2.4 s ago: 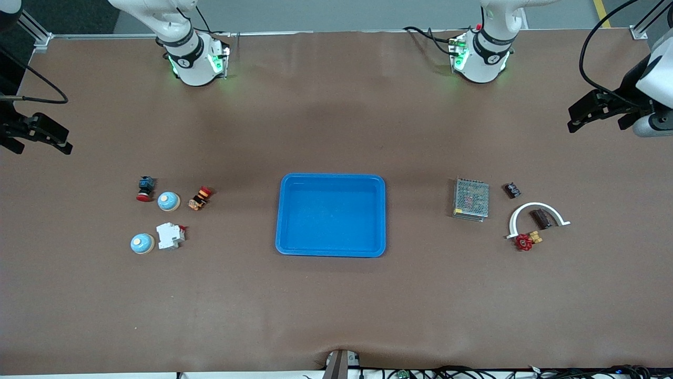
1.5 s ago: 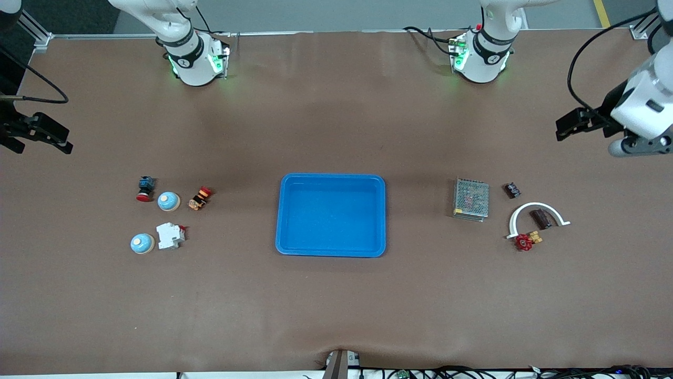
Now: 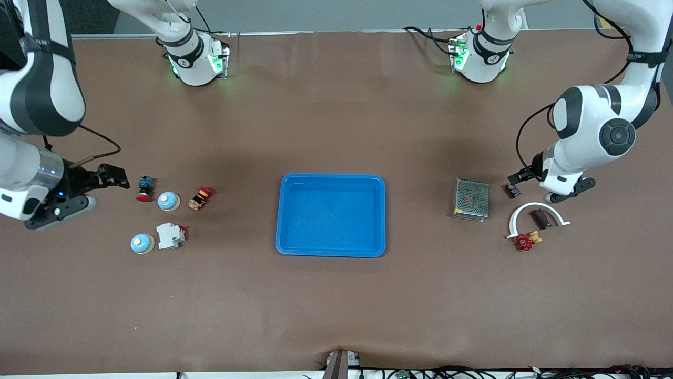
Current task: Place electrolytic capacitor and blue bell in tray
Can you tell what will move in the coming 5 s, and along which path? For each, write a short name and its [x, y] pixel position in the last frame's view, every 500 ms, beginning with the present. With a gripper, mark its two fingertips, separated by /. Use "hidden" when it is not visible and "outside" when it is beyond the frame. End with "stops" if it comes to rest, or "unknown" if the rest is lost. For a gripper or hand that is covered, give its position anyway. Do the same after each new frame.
small black electrolytic capacitor: [512, 191] [512, 191] [512, 191] [510, 191] [491, 194] [473, 196] [429, 196] [384, 196] [364, 196] stops
robot's left gripper: [511, 180]/[531, 171] [503, 190]/[520, 182] [501, 191]/[515, 184] [507, 191]/[515, 186] [510, 197]/[519, 193] [476, 201]/[486, 197] [424, 196]/[433, 191] [386, 198]/[395, 193] [359, 192]/[368, 186] [354, 197]/[366, 189] [374, 215]/[397, 197]
robot's right gripper: [94, 199]/[127, 185] [99, 231]/[124, 206] [112, 249]/[133, 223] [119, 258]/[136, 231] [123, 260]/[138, 234] [127, 257]/[141, 231] [131, 254]/[145, 228] [134, 253]/[148, 228] [137, 253]/[150, 228] [140, 252]/[150, 234] [140, 252]/[150, 235]

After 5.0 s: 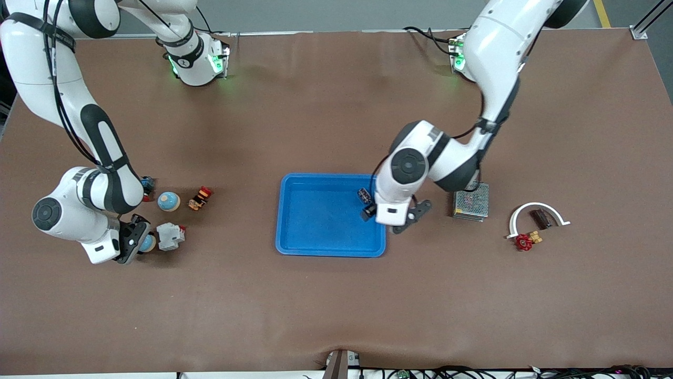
light blue bell: [144, 243] [142, 244] [140, 245] [165, 237] [208, 226] [249, 216] [281, 207] [298, 200] [303, 199] stops
robot's left gripper: [370, 215]/[393, 197] [434, 224]/[457, 205] [475, 226]/[500, 208] [506, 223]/[529, 207] [534, 215]/[554, 203] [537, 214]/[555, 205] [532, 218]/[548, 209] [529, 219]/[545, 211] [530, 219]/[544, 213] stops
robot's right gripper: [140, 252]/[150, 234] [128, 261]/[139, 243] [124, 260]/[139, 242] [157, 241]/[176, 228] [200, 227]/[220, 219] [240, 214]/[261, 209] [277, 205]/[297, 202] [285, 201]/[304, 198] [293, 197]/[311, 194] [296, 199]/[314, 197] [299, 199]/[317, 196]

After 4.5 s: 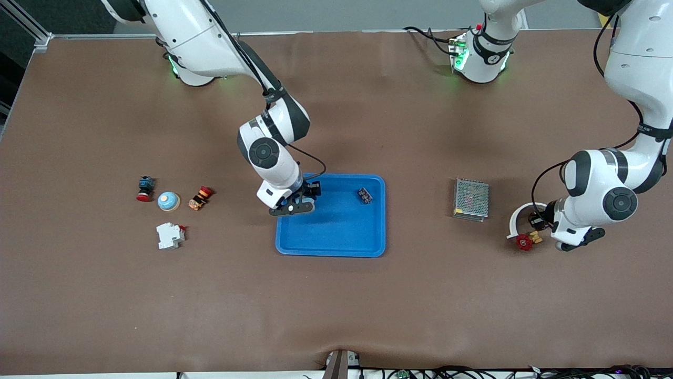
dark brown electrolytic capacitor: [539, 219] [539, 219] [543, 219] [553, 220] [559, 224] [554, 231] [531, 235] [489, 235] [443, 229] [394, 224] [372, 223]
robot's left gripper: [532, 219]/[539, 215] [532, 218]/[540, 215] [537, 218]/[546, 214] [544, 217]/[553, 214] [552, 221]/[561, 218] [548, 229]/[557, 227] [524, 234]/[533, 231] [484, 234]/[492, 231] [441, 231]/[450, 227] [391, 224]/[399, 219] [358, 220]/[365, 214]
robot's right gripper: [296, 199]/[314, 197] [299, 199]/[317, 196] [294, 200]/[320, 195] [288, 196]/[316, 192] [258, 201]/[286, 192] [226, 211]/[253, 196] [197, 208]/[223, 188] [166, 215]/[189, 194] [146, 215]/[167, 193] [141, 218]/[160, 196] [149, 215]/[167, 193]

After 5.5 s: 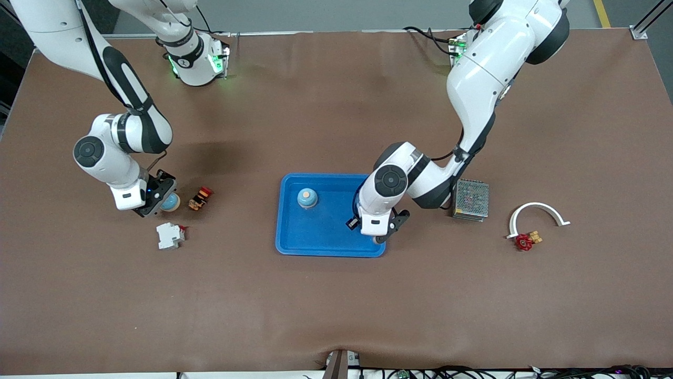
light blue bell: [168, 201] [168, 201] [168, 201] [169, 201] [170, 201] [170, 200] [166, 194] [178, 190] [220, 189] [252, 200] [284, 210]
robot's left gripper: [355, 222]/[361, 215] [355, 233]/[374, 214] [414, 239]/[442, 221] [497, 216]/[534, 202] [548, 186]/[590, 173] [580, 151]/[624, 142] [581, 135]/[626, 127] [576, 135]/[620, 127] stops
robot's right gripper: [154, 212]/[172, 190] [159, 212]/[176, 190] [160, 212]/[176, 191] [163, 210]/[175, 195] [163, 210]/[175, 195] [163, 209]/[175, 194] [159, 201]/[172, 185] [169, 195]/[186, 182] [212, 189]/[233, 180] [261, 194]/[282, 189] [285, 207]/[306, 204]

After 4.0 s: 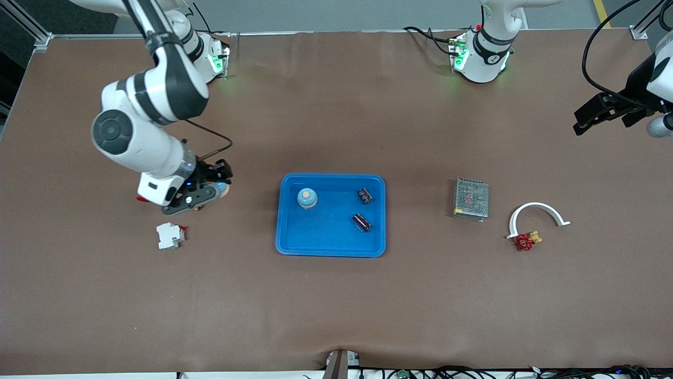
light blue bell: [218, 188] [250, 199] [282, 209] [299, 220] stops
robot's left gripper: [577, 132]/[622, 124] [575, 131]/[619, 124] [573, 131]/[617, 124] [569, 131]/[612, 125] [562, 131]/[606, 125] [559, 130]/[603, 125] stops
robot's right gripper: [209, 189]/[230, 181] [259, 193]/[281, 189] [284, 206]/[306, 203] [289, 219]/[308, 217] [295, 222]/[314, 220] [293, 224]/[312, 221] [295, 223]/[314, 220] [294, 224]/[313, 221] [289, 226]/[315, 222] [285, 217]/[313, 213] [274, 194]/[305, 189]

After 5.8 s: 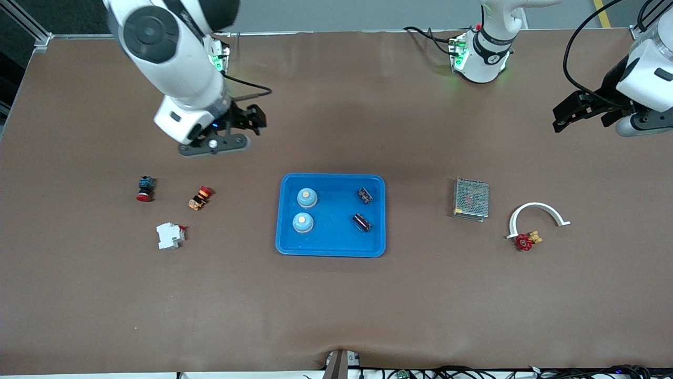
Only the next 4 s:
robot's right gripper: [220, 137]/[257, 131] [168, 123]/[207, 116] [106, 134]/[145, 129] [66, 141]/[106, 139] [49, 151]/[90, 150] [53, 158]/[93, 157] [49, 153]/[89, 152] stops

